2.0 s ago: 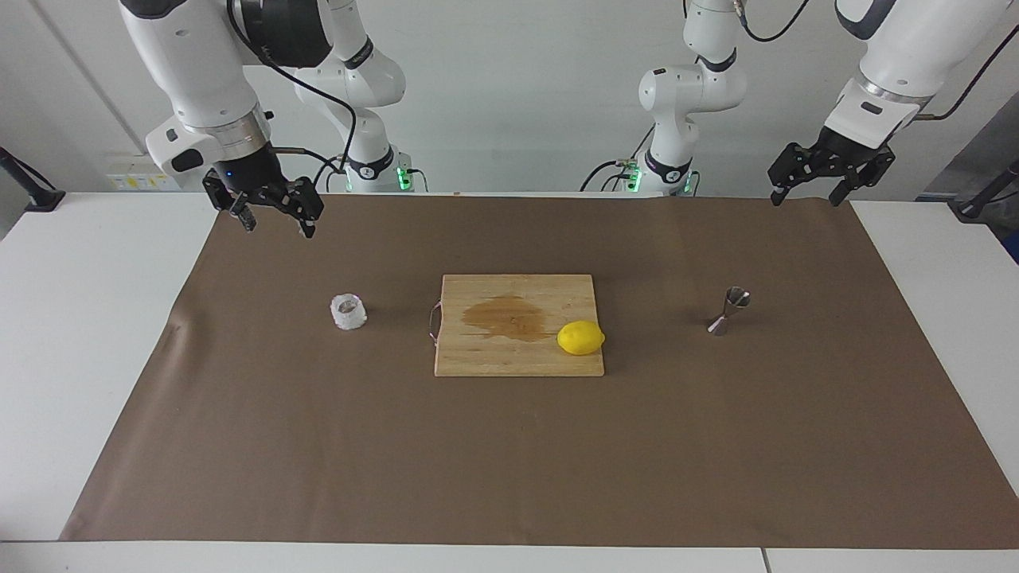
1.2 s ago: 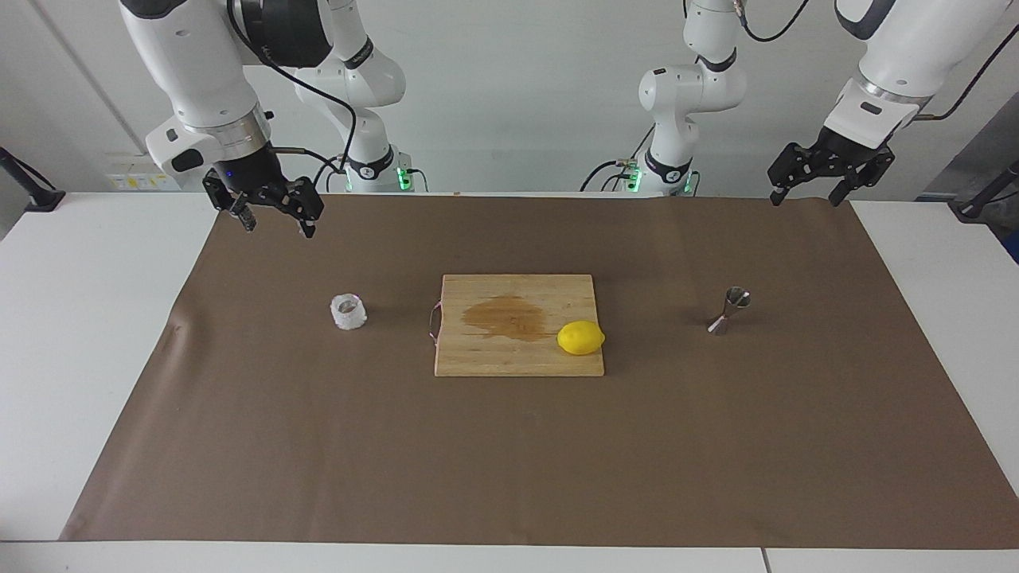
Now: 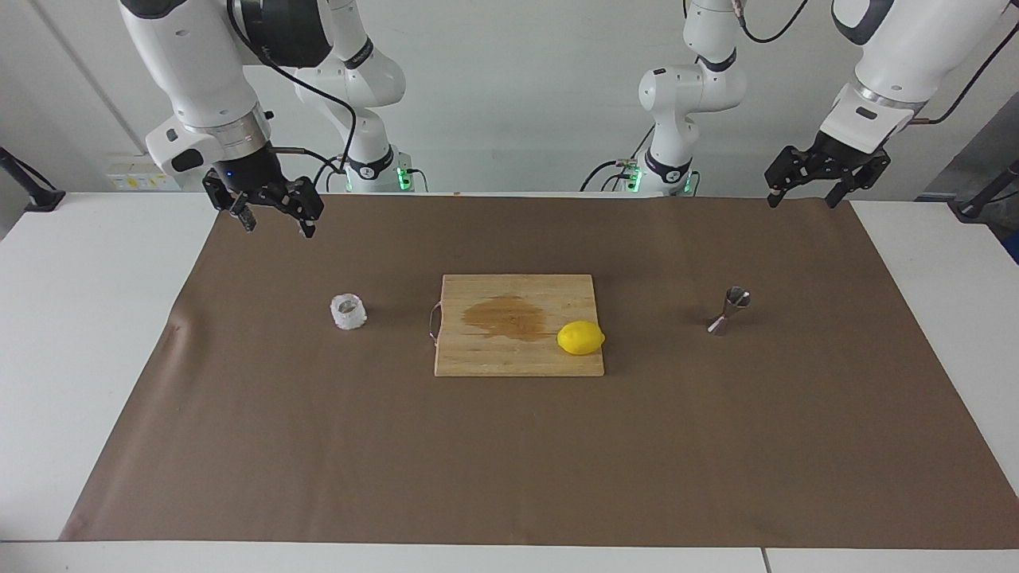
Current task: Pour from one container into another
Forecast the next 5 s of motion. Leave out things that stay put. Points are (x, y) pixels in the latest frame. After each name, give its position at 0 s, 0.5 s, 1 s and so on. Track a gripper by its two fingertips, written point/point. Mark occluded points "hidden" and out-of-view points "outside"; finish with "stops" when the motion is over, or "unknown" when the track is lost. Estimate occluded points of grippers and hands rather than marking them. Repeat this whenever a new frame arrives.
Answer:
robot's left gripper: (775, 203)/(829, 203) (767, 229)/(806, 224) (756, 271)/(778, 255) (750, 286)/(758, 264) (760, 302)/(752, 276) (758, 309)/(746, 282) (755, 315)/(741, 281) (747, 320)/(733, 282) (742, 320)/(728, 283) stops

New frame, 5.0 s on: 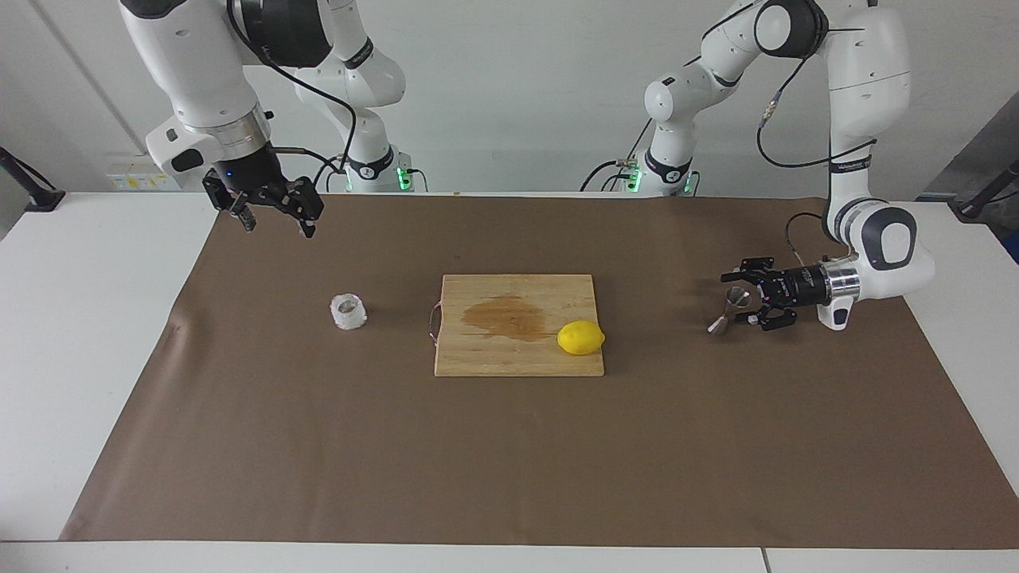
metal jigger: (728, 310) (728, 310) (728, 310) (726, 306) (687, 297) (634, 290) (579, 295) (518, 309) (479, 300) (470, 302) (474, 306)
robot's left gripper: (734, 318)/(722, 281) (735, 318)/(723, 282) (729, 310)/(722, 289) (725, 307)/(720, 290) (696, 297)/(691, 279) (638, 287)/(636, 269) (579, 294)/(578, 276) (513, 312)/(510, 292) (472, 304)/(468, 285) (464, 306)/(459, 287) (467, 309)/(462, 291)

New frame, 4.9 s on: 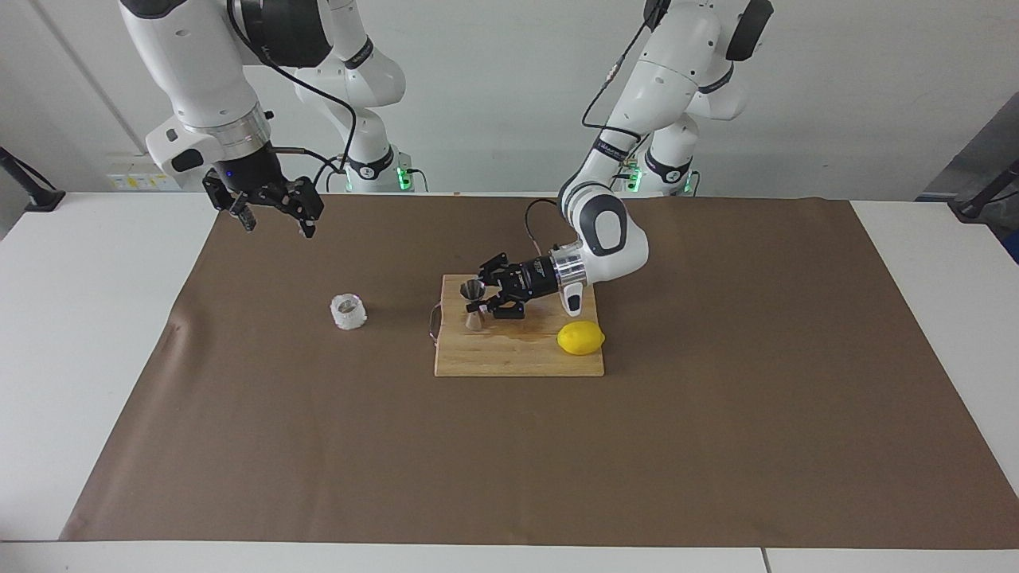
robot's left gripper: (467, 309)/(462, 291) (470, 312)/(464, 294) (471, 313)/(465, 296) (480, 322)/(469, 286) (484, 323)/(473, 288) (496, 318)/(490, 285) (528, 312)/(532, 282) (570, 311)/(588, 290) (614, 312)/(641, 296) (649, 312)/(684, 297) (713, 283)/(755, 274)
robot's right gripper: (254, 227)/(309, 233) (245, 218)/(299, 226) (242, 218)/(295, 226) (250, 218)/(304, 225) (250, 218)/(305, 224) (249, 219)/(305, 223) (247, 219)/(303, 223) (249, 238)/(306, 229) (262, 267)/(307, 237) (278, 290)/(305, 252) (310, 307)/(324, 269)

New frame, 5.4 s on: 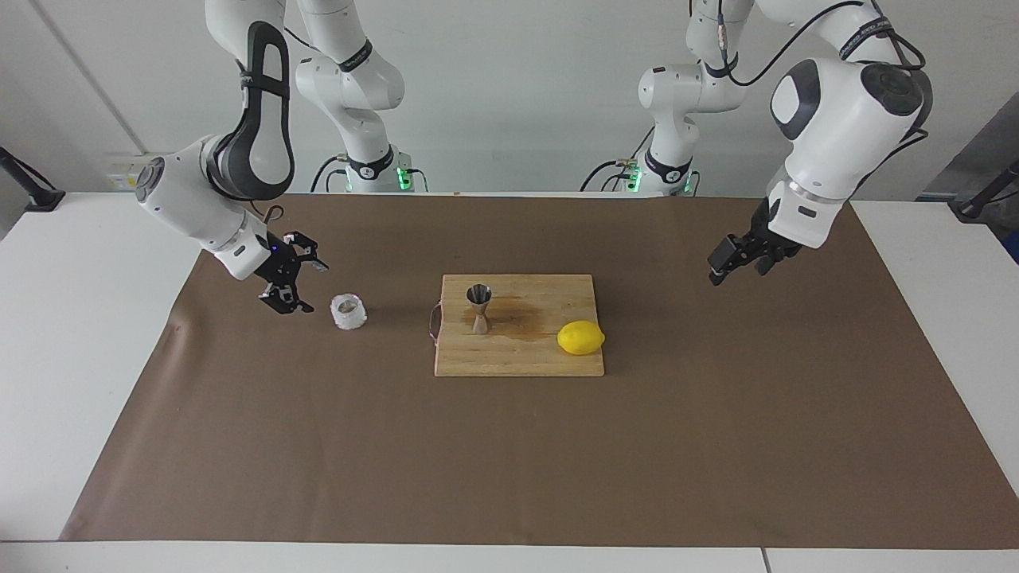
small translucent white cup: (349, 312) (349, 312) (350, 311) (358, 312) (368, 313) (404, 307) (425, 301) (447, 295) stops
robot's left gripper: (745, 247)/(789, 238) (768, 231)/(816, 224) (766, 234)/(813, 226) (767, 227)/(814, 219) (770, 231)/(817, 223) (772, 232)/(825, 232) (772, 233)/(825, 232) (774, 233)/(826, 232) stops
robot's right gripper: (323, 320)/(331, 284) (341, 328)/(346, 293) (351, 329)/(355, 301) (363, 327)/(365, 308) (388, 326)/(391, 306) (406, 324)/(410, 303) (425, 320)/(429, 298) (444, 314)/(447, 293) stops

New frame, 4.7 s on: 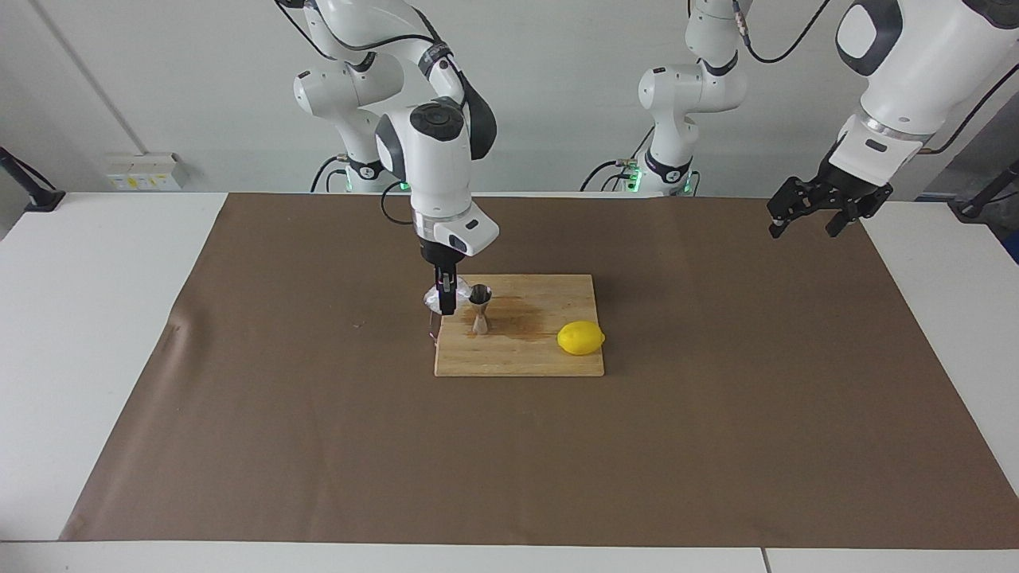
small translucent white cup: (447, 296) (447, 296) (449, 292) (448, 291) (451, 288) (454, 286) (454, 287) (459, 288) (455, 290) (438, 294) (425, 297)
robot's right gripper: (448, 313)/(446, 294) (453, 312)/(448, 294) (454, 311)/(447, 294) (453, 310)/(445, 293) (454, 308)/(445, 292) (458, 306)/(448, 289) (457, 305)/(449, 289) (461, 304)/(455, 287) (455, 305)/(453, 287) (444, 309)/(445, 290) (407, 320)/(411, 299)

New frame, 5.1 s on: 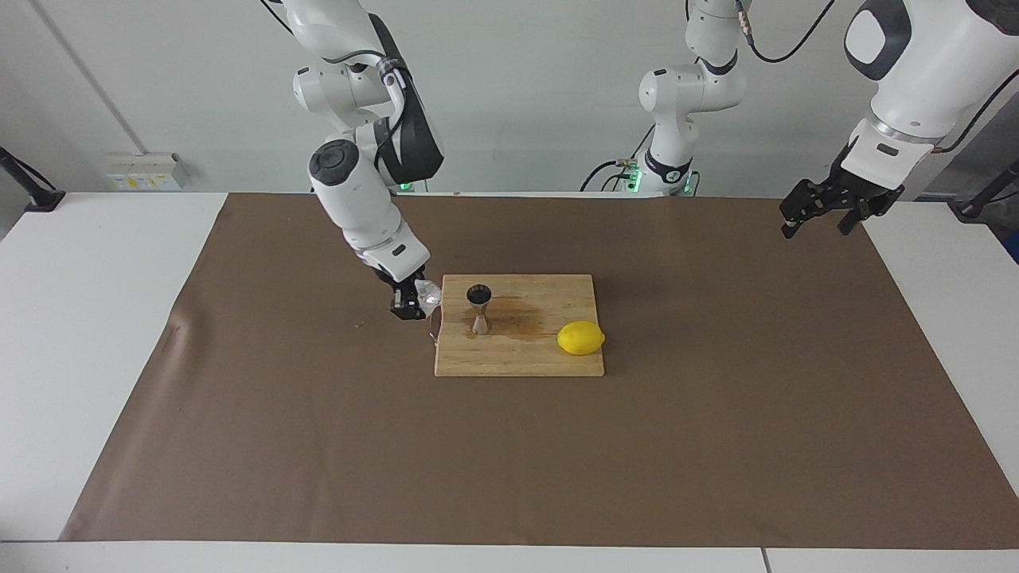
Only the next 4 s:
small translucent white cup: (423, 298) (367, 309) (360, 312) stops
robot's right gripper: (399, 321)/(403, 300) (370, 323)/(374, 303) (363, 329)/(367, 306) (348, 333)/(357, 296) (312, 316)/(335, 279) (269, 280)/(313, 247) (235, 250)/(298, 237) (235, 218)/(293, 221) (241, 209)/(297, 216)

